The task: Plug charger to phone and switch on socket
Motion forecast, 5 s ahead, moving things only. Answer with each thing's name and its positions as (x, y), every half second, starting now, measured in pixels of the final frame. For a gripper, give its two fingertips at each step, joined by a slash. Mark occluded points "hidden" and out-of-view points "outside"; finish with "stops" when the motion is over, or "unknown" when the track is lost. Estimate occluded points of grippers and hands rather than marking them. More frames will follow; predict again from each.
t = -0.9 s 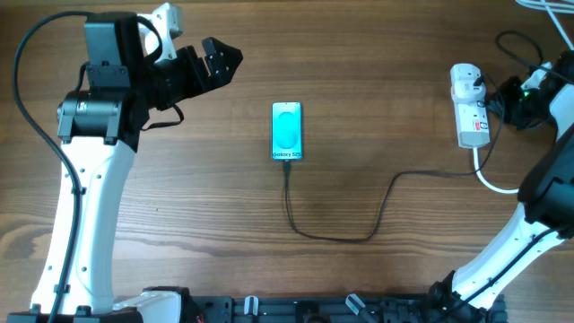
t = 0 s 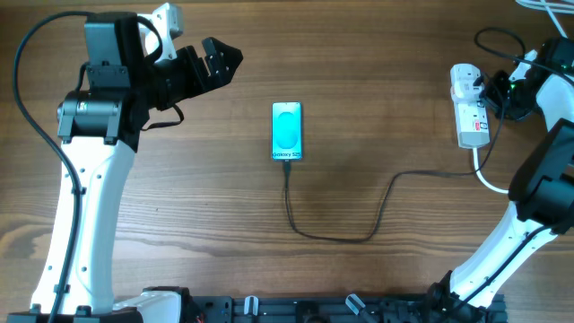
robot's left gripper: (203, 71)/(240, 56) (203, 71)/(240, 56) (203, 71)/(240, 56) (203, 71)/(240, 56) (203, 71)/(240, 57) (203, 71)/(240, 56) (203, 71)/(240, 56) (203, 71)/(240, 56) (203, 71)/(240, 56) (153, 98)/(203, 94) (153, 140)/(201, 136)
robot's right gripper: (480, 102)/(481, 102) (478, 106)/(478, 106) (567, 90)/(567, 90) (462, 93)/(498, 96) (441, 103)/(483, 119) (389, 158)/(433, 145) (401, 168)/(446, 164) stops

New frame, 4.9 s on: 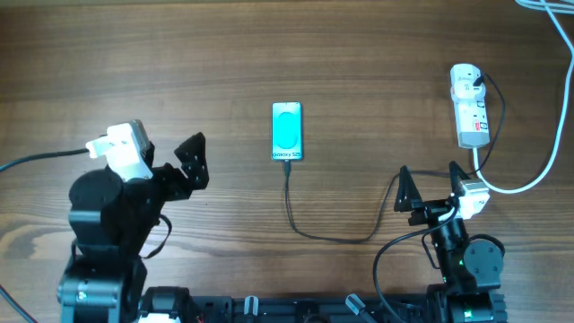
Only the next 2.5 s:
robot's left gripper: (154, 143)/(201, 136) (154, 149)/(207, 157) (160, 167)/(210, 172) stops

